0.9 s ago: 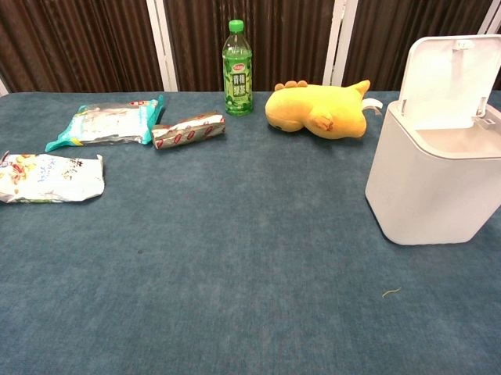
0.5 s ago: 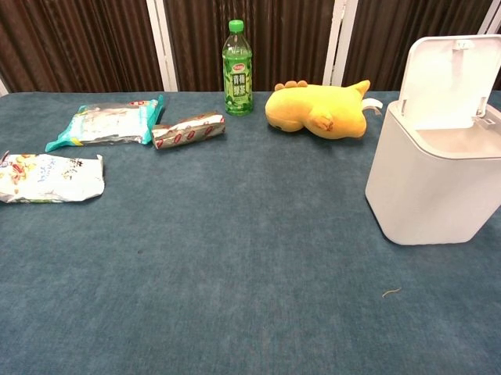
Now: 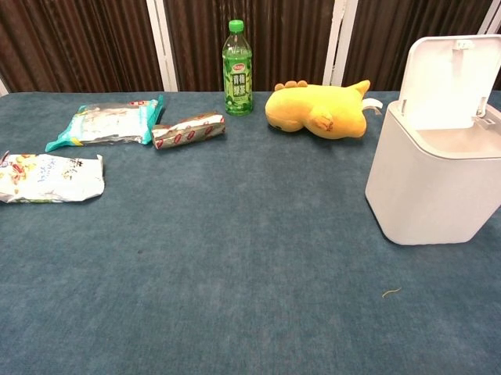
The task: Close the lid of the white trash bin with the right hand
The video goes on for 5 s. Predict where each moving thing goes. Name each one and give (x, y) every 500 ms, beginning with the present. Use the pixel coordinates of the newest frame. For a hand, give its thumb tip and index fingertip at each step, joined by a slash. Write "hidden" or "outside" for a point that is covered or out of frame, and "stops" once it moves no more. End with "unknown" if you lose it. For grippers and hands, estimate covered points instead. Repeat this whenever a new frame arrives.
white trash bin lid: (449, 82) (449, 82) (449, 82) (449, 82) (452, 83) (460, 98) (459, 118) (459, 127) stops
right robot hand: outside outside (476, 77)/(414, 26) (483, 83)/(428, 28) (497, 91)/(447, 32) (499, 131)/(459, 74) outside outside outside outside outside

